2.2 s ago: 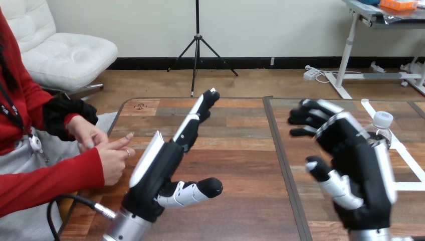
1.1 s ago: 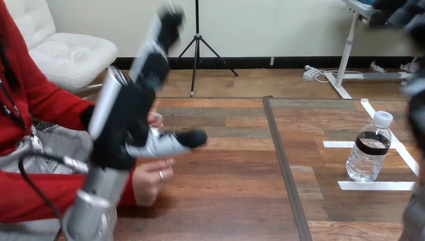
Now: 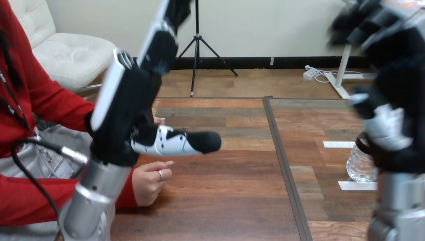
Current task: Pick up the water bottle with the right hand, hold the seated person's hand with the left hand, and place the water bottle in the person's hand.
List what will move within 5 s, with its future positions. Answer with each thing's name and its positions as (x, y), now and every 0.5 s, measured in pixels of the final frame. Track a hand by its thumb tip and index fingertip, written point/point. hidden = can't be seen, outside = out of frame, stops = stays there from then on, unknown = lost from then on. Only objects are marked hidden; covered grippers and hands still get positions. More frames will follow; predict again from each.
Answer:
left robot hand: (219, 142)/(185, 0) (219, 153)/(195, 15) (220, 162)/(202, 33) (220, 167)/(206, 46) (222, 173)/(210, 60) (222, 178)/(212, 72) (220, 181)/(211, 78) (219, 181)/(211, 80) (219, 181)/(210, 80) stops
right robot hand: (353, 95)/(339, 13) (322, 111)/(317, 44) (310, 120)/(304, 55) (311, 123)/(309, 59) (317, 124)/(321, 61) (328, 123)/(340, 60) (349, 118)/(378, 51) (370, 113)/(413, 47) (369, 114)/(419, 54) (364, 116)/(414, 63) (362, 120)/(409, 76)
human hand with ring on the right: (171, 163)/(171, 174) (166, 166)/(168, 175) (160, 169)/(159, 180) (155, 172)/(153, 185) outside outside outside outside outside outside outside

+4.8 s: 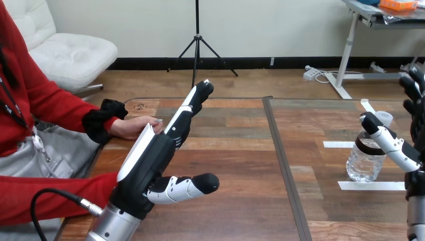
left robot hand: (217, 182)/(209, 81) (214, 181)/(205, 80) (212, 182)/(205, 81) (209, 183)/(203, 81) (205, 182)/(199, 81) (202, 185)/(194, 85) (201, 187)/(193, 87) (201, 188)/(194, 87) (200, 188)/(192, 86) (197, 187)/(191, 85) (195, 186)/(188, 84)
right robot hand: (363, 117)/(410, 69) (361, 125)/(407, 87) (356, 136)/(401, 110) (350, 142)/(393, 123) (349, 142)/(390, 126) (350, 145)/(391, 132) (349, 149)/(387, 137) (348, 150)/(387, 139) (345, 148)/(385, 138) (343, 146)/(381, 138) (340, 144)/(377, 140)

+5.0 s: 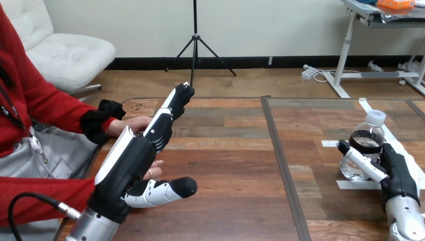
clear plastic water bottle: (363, 146) (361, 146) (354, 151) (350, 152) (350, 153) (346, 152) (337, 142) (322, 134) (309, 133) (304, 126) (300, 117)
left robot hand: (195, 186)/(188, 84) (195, 188)/(187, 83) (194, 189)/(186, 83) (194, 191)/(186, 83) (195, 191)/(186, 83) (195, 190)/(187, 83) (197, 190)/(188, 85) (200, 190)/(190, 89) (200, 190)/(189, 93) (192, 192)/(177, 93) (175, 192)/(163, 93)
right robot hand: (340, 144)/(377, 140) (337, 147)/(371, 140) (331, 150)/(355, 141) (330, 148)/(345, 140) (332, 144)/(344, 140) (329, 142)/(341, 138) (320, 134)/(331, 128) (305, 128)/(316, 120) (291, 129)/(301, 119) (284, 125)/(294, 114) (279, 119)/(288, 107)

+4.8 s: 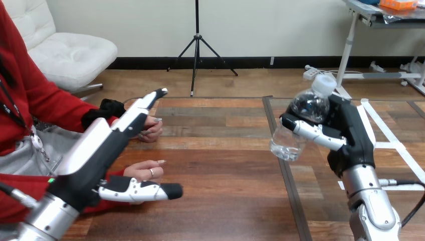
clear plastic water bottle: (303, 118) (296, 115) (288, 125) (280, 131) (279, 126) (278, 120) (276, 119) (275, 118) (276, 116) (278, 113) (281, 110)
left robot hand: (181, 191)/(166, 91) (165, 194)/(157, 98) (150, 193)/(145, 101) (136, 194)/(135, 107) (130, 207)/(135, 125) (125, 225)/(135, 150) (123, 225)/(134, 158) (121, 223)/(133, 162) (118, 222)/(129, 163) (116, 221)/(127, 164) (116, 218)/(127, 161)
right robot hand: (282, 119)/(292, 107) (275, 118)/(284, 107) (267, 128)/(275, 115) (260, 135)/(268, 121) (258, 132)/(265, 116) (257, 126)/(263, 111) (255, 126)/(262, 108) (253, 126)/(261, 106) (254, 124)/(261, 105) (255, 123)/(261, 103) (257, 120)/(263, 101)
human hand with ring on the right: (164, 162)/(163, 172) (165, 162)/(163, 172) (165, 162)/(163, 172) (165, 163)/(163, 173) (165, 163)/(163, 174) (165, 163)/(164, 174) (166, 164)/(164, 174) (167, 165)/(165, 175) (169, 166)/(167, 176) (171, 168)/(169, 178) (176, 173)/(172, 182)

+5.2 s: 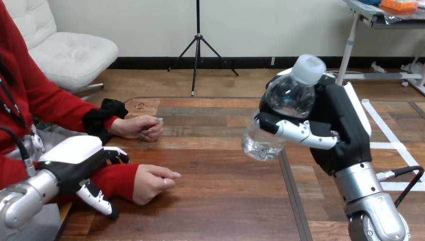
clear plastic water bottle: (282, 109) (284, 106) (280, 106) (274, 107) (271, 107) (269, 108) (262, 114) (255, 122) (248, 129) (241, 144) (235, 160)
left robot hand: (116, 216)/(127, 160) (114, 213)/(126, 160) (118, 208)/(127, 163) (126, 206)/(133, 165) (128, 206)/(135, 165) (129, 208)/(138, 165) (131, 212)/(140, 167) (133, 216)/(142, 170) (135, 220)/(143, 172) (138, 227)/(147, 177) (140, 233)/(151, 182)
right robot hand: (258, 119)/(264, 101) (259, 116)/(265, 98) (256, 116)/(262, 98) (250, 117)/(256, 99) (246, 117)/(252, 99) (244, 118)/(250, 100) (239, 123)/(245, 107) (233, 129)/(239, 114) (226, 135)/(233, 122) (221, 149)/(228, 136) (215, 163)/(223, 151)
human hand with ring on the right: (179, 175)/(174, 183) (182, 177)/(176, 185) (183, 178)/(177, 186) (183, 178)/(178, 185) (185, 177)/(179, 185) (185, 177)/(180, 185) (187, 178)/(182, 187) (189, 180)/(184, 189) (191, 182)/(186, 192) (194, 181)/(192, 198) (198, 181)/(198, 204)

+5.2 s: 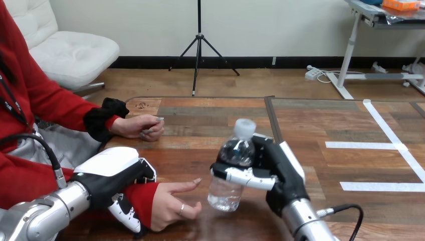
clear plastic water bottle: (232, 166) (225, 172) (217, 173) (216, 168) (217, 162) (218, 156) (223, 149) (224, 144) (225, 139) (227, 133) (230, 130)
left robot hand: (141, 236)/(153, 184) (144, 234)/(156, 181) (149, 229)/(161, 177) (154, 221)/(165, 170) (159, 212)/(168, 161) (160, 206)/(170, 155) (163, 199)/(174, 147) (166, 195)/(178, 141) (170, 192)/(183, 136) (174, 189)/(189, 131) (180, 188)/(197, 128)
right robot hand: (213, 169)/(221, 156) (205, 174)/(214, 161) (197, 177)/(206, 163) (195, 173)/(205, 159) (195, 167)/(205, 153) (195, 161)/(205, 146) (199, 154)/(208, 138) (200, 150)/(211, 129) (200, 147)/(215, 121) (200, 142)/(217, 111) (201, 137)/(214, 101)
human hand with ring on the right: (200, 180)/(200, 207) (201, 174)/(206, 214) (202, 178)/(224, 222) (205, 174)/(229, 209) (207, 168)/(231, 190) (209, 162)/(232, 184) (212, 153)/(235, 178) (213, 147)/(236, 174) (213, 142)/(237, 171) (213, 137)/(238, 167) (212, 134)/(238, 164)

